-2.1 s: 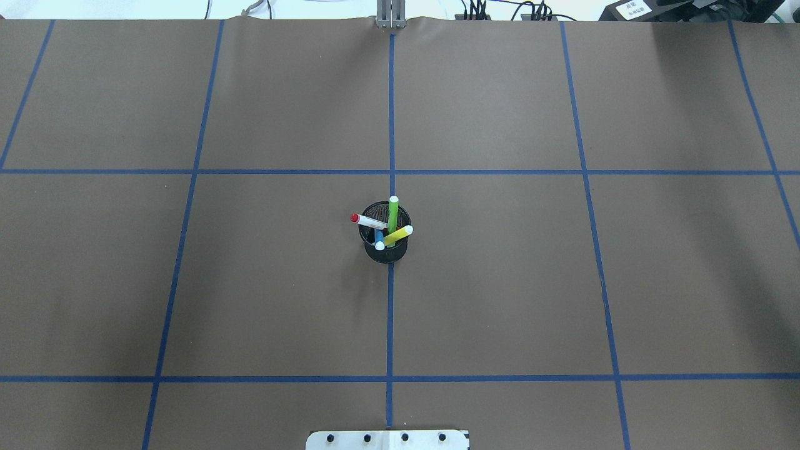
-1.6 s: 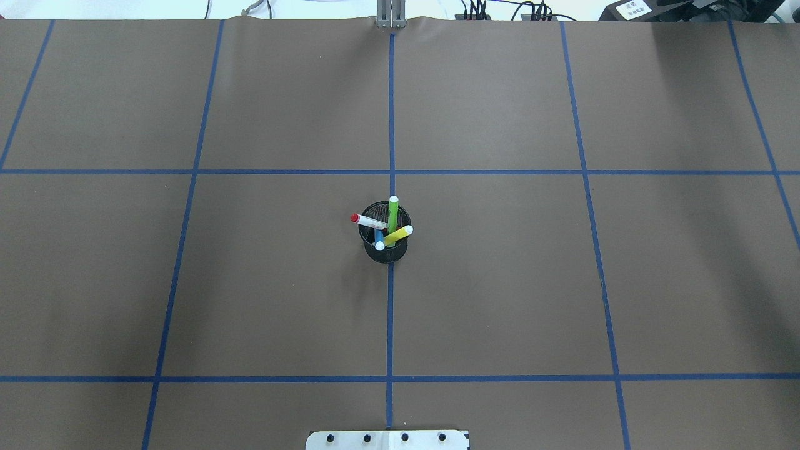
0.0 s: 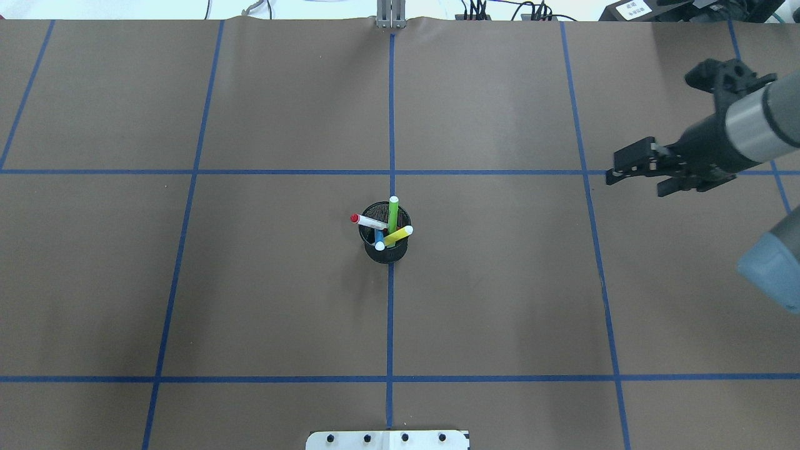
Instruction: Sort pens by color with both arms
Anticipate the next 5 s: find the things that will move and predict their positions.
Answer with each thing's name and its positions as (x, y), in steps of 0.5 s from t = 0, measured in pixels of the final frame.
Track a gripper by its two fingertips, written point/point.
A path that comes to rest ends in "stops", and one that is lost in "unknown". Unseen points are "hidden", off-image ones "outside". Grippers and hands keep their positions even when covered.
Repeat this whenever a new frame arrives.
white marker with red cap: (374, 224) (374, 224) (374, 224) (374, 224) (374, 224) (374, 224) (372, 224) (371, 224) (384, 212) stops
robot's right gripper: (607, 180)/(654, 191) (463, 214)/(513, 226) (378, 250)/(424, 255) (362, 248)/(404, 244) (363, 236)/(399, 230) (367, 246)/(397, 240) (373, 244)/(386, 242) (373, 232)/(383, 230) (398, 202)/(410, 200) (429, 152)/(441, 152) (441, 96)/(451, 96)

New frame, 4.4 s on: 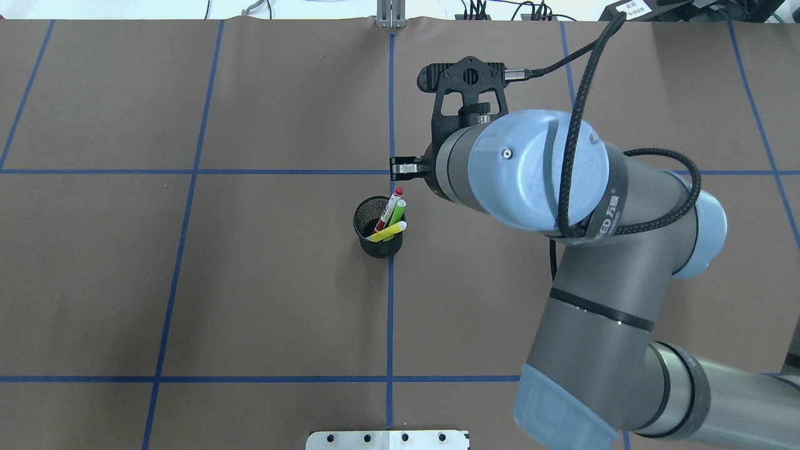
robot's left gripper: outside outside outside outside outside outside (5, 156)/(56, 144) (164, 174)/(218, 157) (295, 168)/(344, 148) (362, 174)/(405, 157) (385, 200)/(420, 185)
robot's right gripper: (422, 165)/(434, 165) (438, 105)/(449, 105) (450, 78)/(458, 78) (452, 86)/(461, 86) (451, 99)/(459, 99) (449, 107)/(477, 106) (475, 124)/(519, 122) (576, 123)/(620, 122) (685, 121)/(726, 128) (737, 131)/(778, 138) (764, 144)/outside

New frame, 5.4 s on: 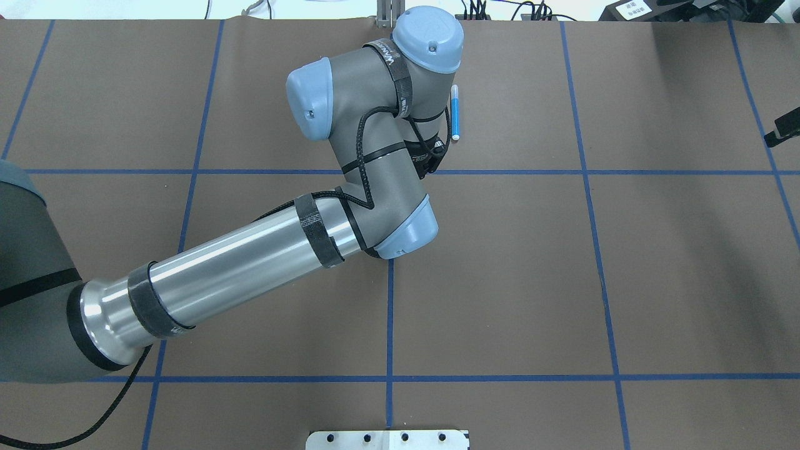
white marker with red cap: hidden hidden hidden hidden (361, 121) (337, 93) (328, 65) (325, 53) hidden hidden hidden
green pen: hidden hidden hidden hidden (395, 216) (383, 213) stops
robot's left gripper: (385, 198)/(412, 187) (381, 200)/(401, 192) (385, 199)/(395, 195) (376, 172)/(386, 168) (348, 109)/(359, 104) (323, 79)/(333, 74) (316, 52)/(325, 48) (321, 46)/(329, 42) (331, 48)/(339, 44) (352, 52)/(360, 49) (379, 59)/(387, 56)
robot's right gripper: (767, 142)/outside (770, 139)/outside (772, 137)/outside (769, 132)/outside (731, 109)/(780, 111) (652, 100)/(702, 112) (554, 108)/(605, 131) (490, 126)/(541, 154) (451, 136)/(501, 166) (452, 128)/(503, 160) (494, 122)/(545, 156)

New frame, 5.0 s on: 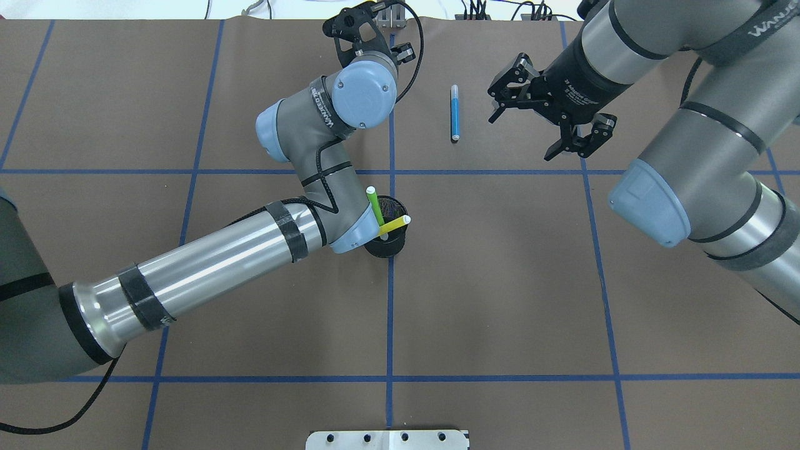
green pen: (378, 214) hidden hidden hidden (378, 214) (378, 214) (378, 214) (378, 214) (378, 214) (379, 195) (381, 156)
robot's left gripper: (377, 59)/(385, 55) (391, 66)/(400, 62) (394, 74)/(403, 71) (381, 72)/(424, 60) (291, 52)/(336, 40) (153, 51)/(199, 47) (102, 55)/(148, 54) stops
robot's right gripper: (492, 121)/(543, 155) (506, 130)/(557, 164) (505, 133)/(556, 166) (499, 138)/(550, 171) (455, 140)/(506, 172) (376, 144)/(430, 167) (347, 184)/(397, 185) (347, 193)/(389, 184) (355, 200)/(386, 191) (361, 202)/(380, 196) (371, 176)/(381, 174)

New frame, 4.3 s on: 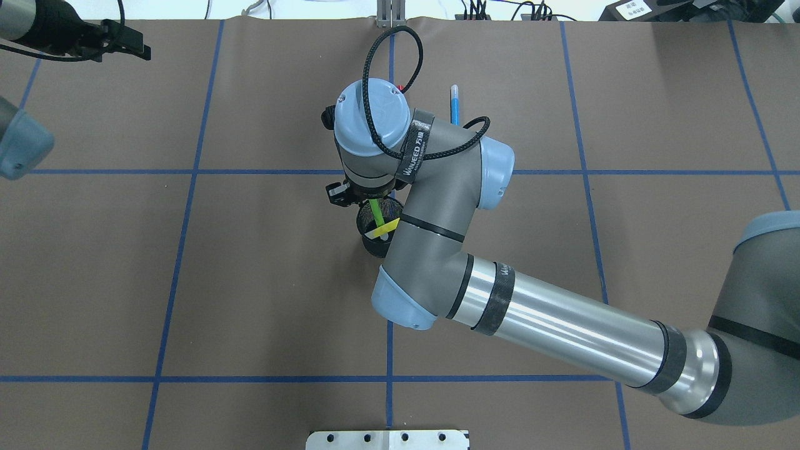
green pen: (378, 214) (380, 175) (382, 137) (384, 98) hidden hidden hidden hidden hidden hidden hidden
robot's left gripper: (103, 55)/(148, 54) (103, 55)/(148, 54) (103, 53)/(149, 52) (104, 53)/(150, 49) (106, 52)/(151, 47) (138, 70)/(182, 59) (201, 123)/(244, 107) (220, 142)/(262, 123) (222, 144)/(265, 124) (222, 145)/(266, 124) (226, 149)/(270, 129)
robot's right gripper: (357, 203)/(384, 194) (366, 197)/(375, 194) (377, 145)/(387, 143) (378, 87)/(389, 86) (374, 55)/(384, 56) (376, 39)/(386, 39) (375, 46)/(384, 46) (368, 70)/(376, 68) (367, 79)/(375, 77) (357, 82)/(377, 77) (354, 91)/(398, 81)

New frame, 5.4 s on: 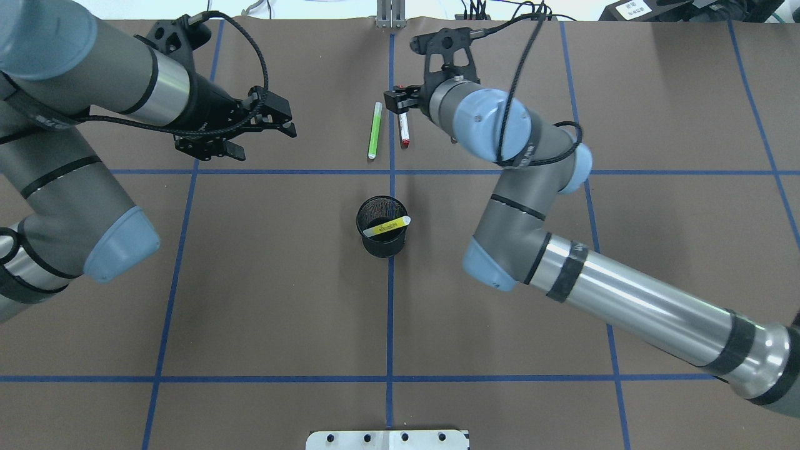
robot's left gripper: (249, 154)/(296, 133) (323, 174)/(371, 148) (383, 178)/(430, 153) (377, 202)/(412, 170) (383, 239)/(411, 205) (392, 237)/(409, 216) (392, 236)/(409, 217) (397, 232)/(408, 219) (402, 223)/(408, 216) (385, 196)/(392, 189) (350, 149)/(360, 144)
robot's right gripper: (403, 92)/(448, 83) (503, 103)/(546, 97) (546, 108)/(588, 104) (555, 112)/(598, 108) (556, 112)/(598, 108) (558, 111)/(600, 107) (559, 111)/(602, 108) (559, 112)/(602, 109) (558, 114)/(601, 110) stops

